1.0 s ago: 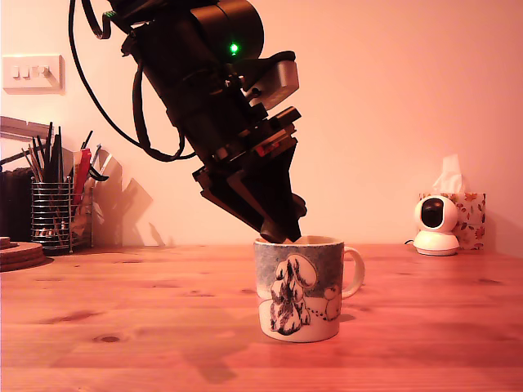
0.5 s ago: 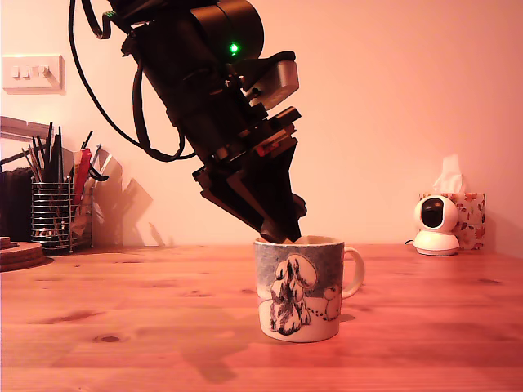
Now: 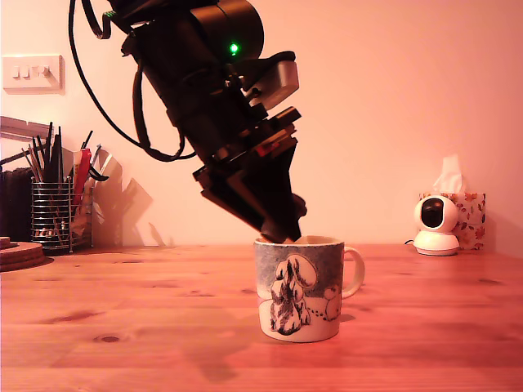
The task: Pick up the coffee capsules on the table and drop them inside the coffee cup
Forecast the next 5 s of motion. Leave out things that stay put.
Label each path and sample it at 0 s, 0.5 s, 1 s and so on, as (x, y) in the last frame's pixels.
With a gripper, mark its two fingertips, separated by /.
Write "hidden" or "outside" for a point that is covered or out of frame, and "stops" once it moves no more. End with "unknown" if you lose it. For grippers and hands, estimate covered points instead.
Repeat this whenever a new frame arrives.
dark coffee capsule: (284, 219) (287, 207) (280, 213) (279, 214) (281, 213) hidden hidden hidden hidden hidden hidden
gripper: (285, 239)/(299, 237) (287, 228)/(301, 226) (280, 235)/(294, 233) (280, 235)/(294, 233) (282, 233)/(296, 231) (276, 234)/(304, 230) (275, 234)/(303, 230) (272, 243)/(278, 242) (259, 162)/(259, 162) (225, 154)/(226, 153) (152, 120)/(152, 120)

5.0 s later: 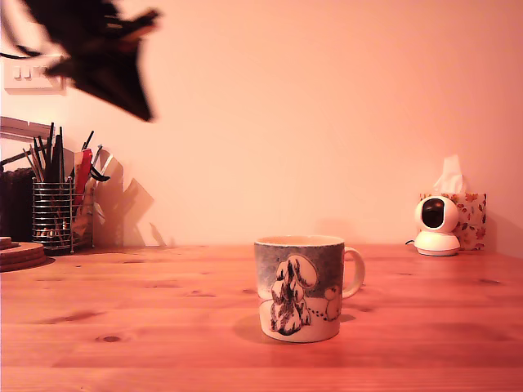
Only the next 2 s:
gripper: (152, 120)/(152, 120) (62, 114)/(63, 114) (2, 120)/(2, 120) outside outside

